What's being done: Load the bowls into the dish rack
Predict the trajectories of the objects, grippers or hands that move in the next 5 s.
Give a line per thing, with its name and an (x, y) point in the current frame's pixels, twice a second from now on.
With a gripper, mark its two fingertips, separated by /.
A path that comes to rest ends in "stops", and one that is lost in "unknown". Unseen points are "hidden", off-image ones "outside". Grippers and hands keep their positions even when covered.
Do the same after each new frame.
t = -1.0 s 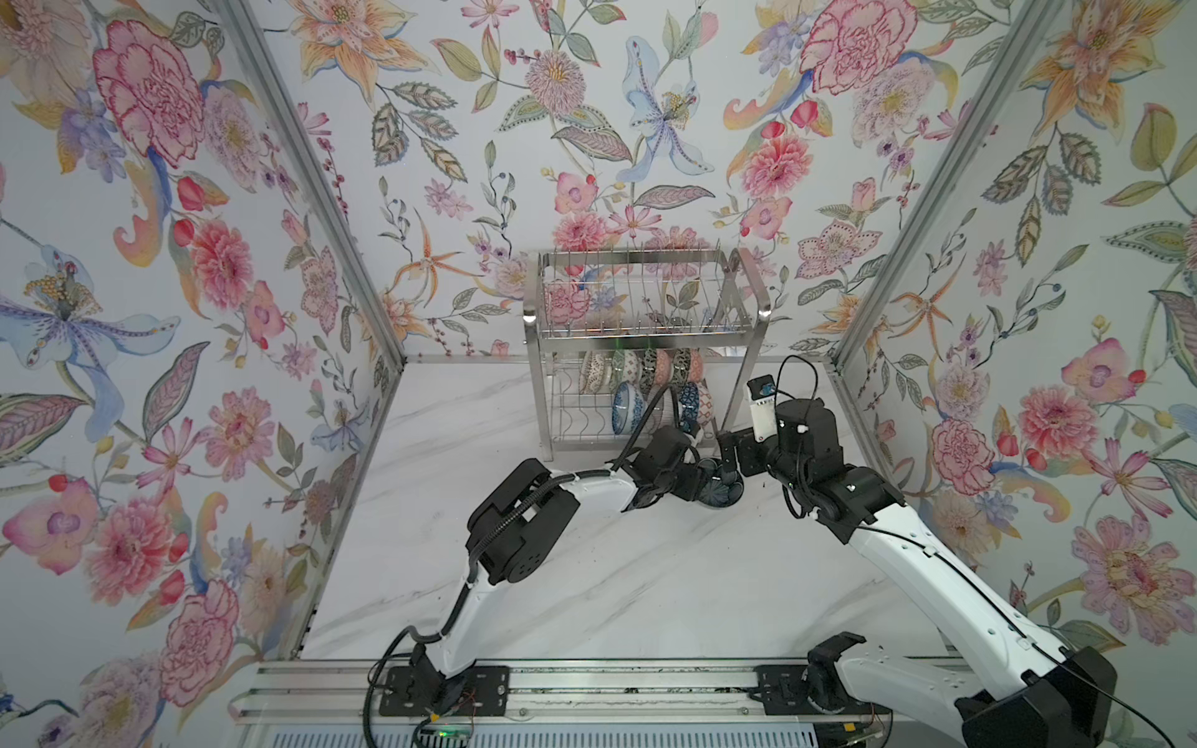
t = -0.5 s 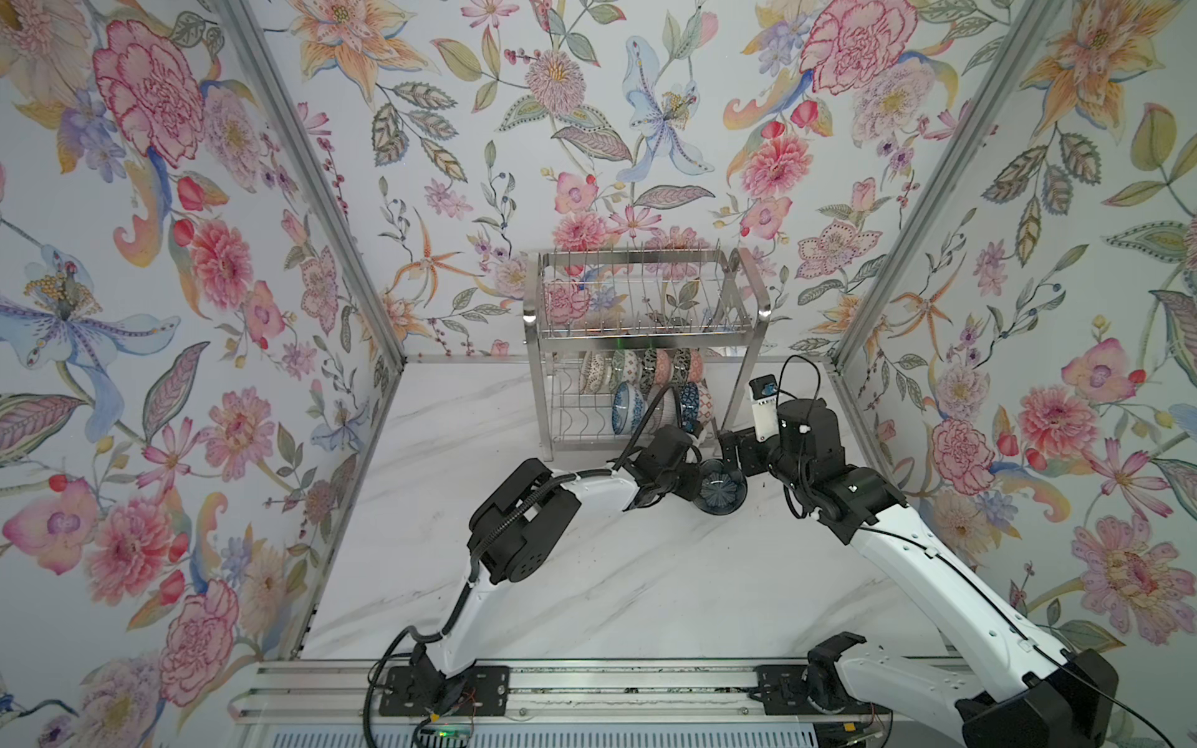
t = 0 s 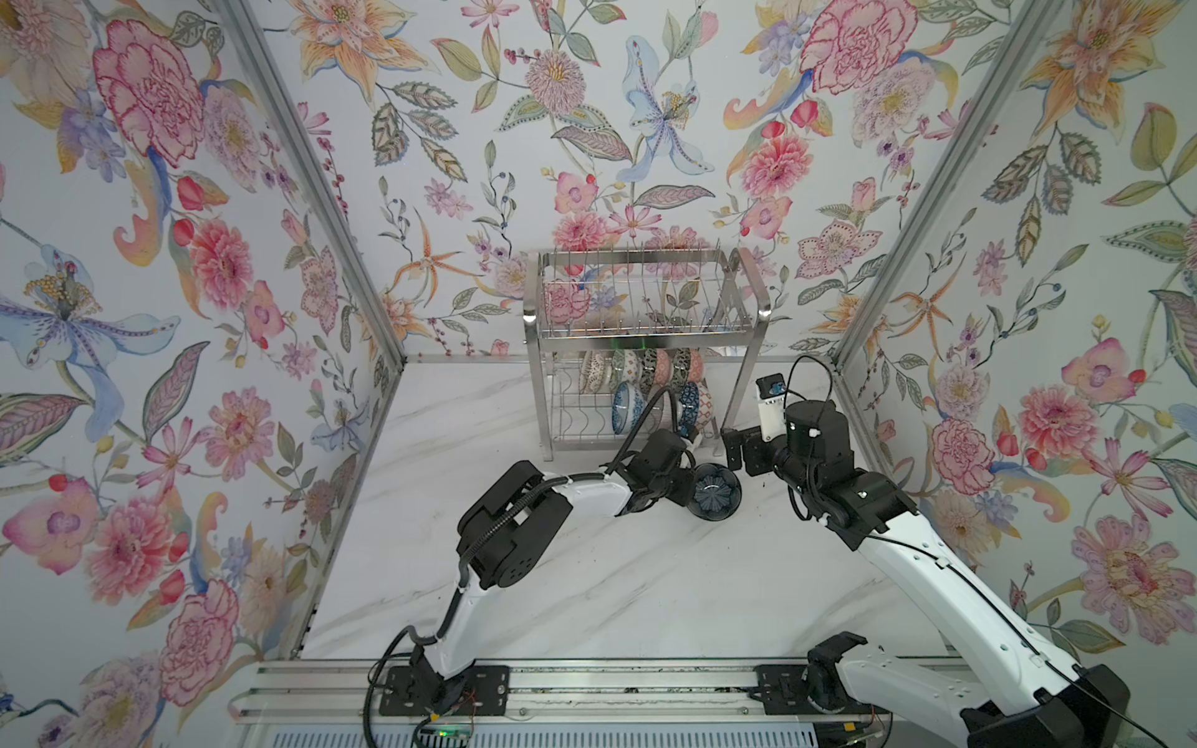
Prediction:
dark blue patterned bowl: (711, 492) (670, 496) (632, 477) (614, 463) (613, 456) (604, 446) (595, 432) (595, 420) (595, 410) stops
robot's left gripper: (693, 479)/(696, 480) (645, 478)/(649, 479) (598, 462)/(601, 462) (588, 450)/(592, 451) (587, 447)/(590, 447) (546, 433)/(593, 443) (479, 428)/(531, 442) stops
robot's right gripper: (723, 431)/(775, 418) (704, 439)/(755, 424) (636, 461)/(682, 440) (616, 462)/(657, 449) (618, 457)/(635, 453) (627, 454)/(631, 453) (608, 413)/(612, 411) (608, 395)/(611, 393) (605, 388)/(608, 385) (607, 387)/(609, 384) (593, 395)/(603, 386)

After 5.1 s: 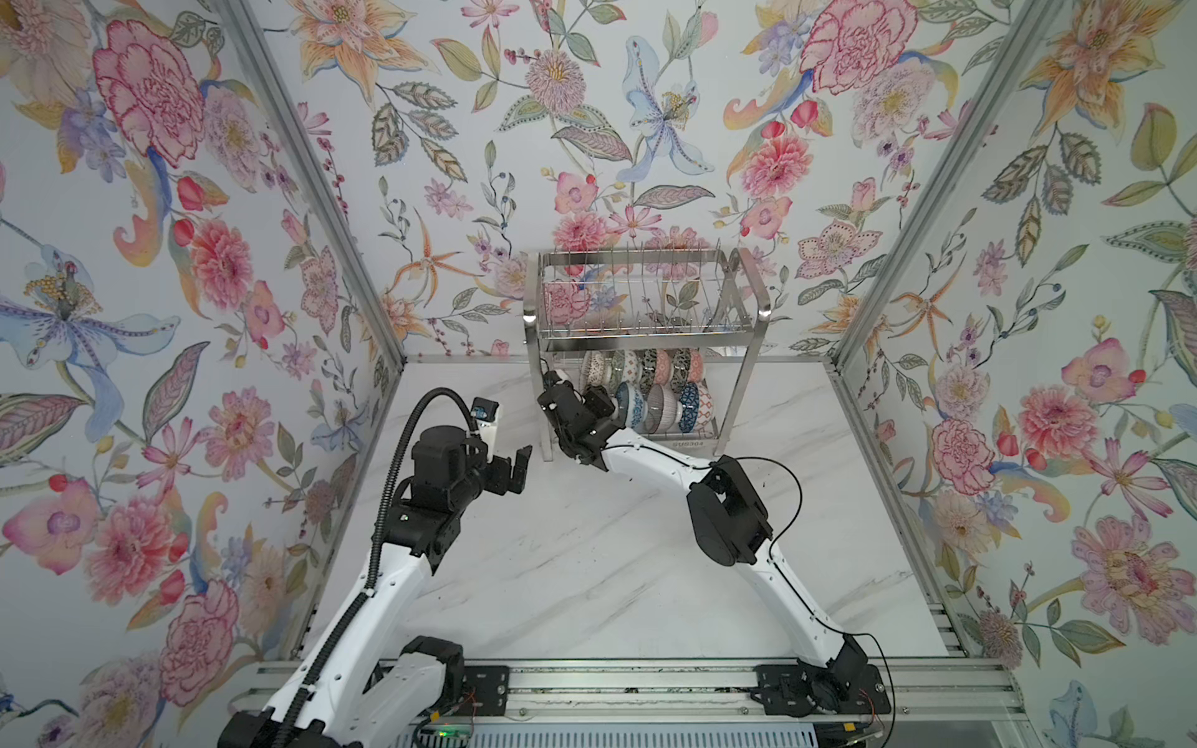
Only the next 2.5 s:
robot's left gripper: (480, 434)/(530, 449) (479, 435)/(529, 450) (455, 426)/(510, 436) (436, 481)/(488, 478) (416, 464)/(467, 457) (429, 461)/(478, 458)
robot's right gripper: (592, 397)/(602, 387) (572, 410)/(605, 381) (629, 447)/(671, 418) (765, 483)/(818, 484) (771, 456)/(820, 461) (766, 458)/(814, 461)

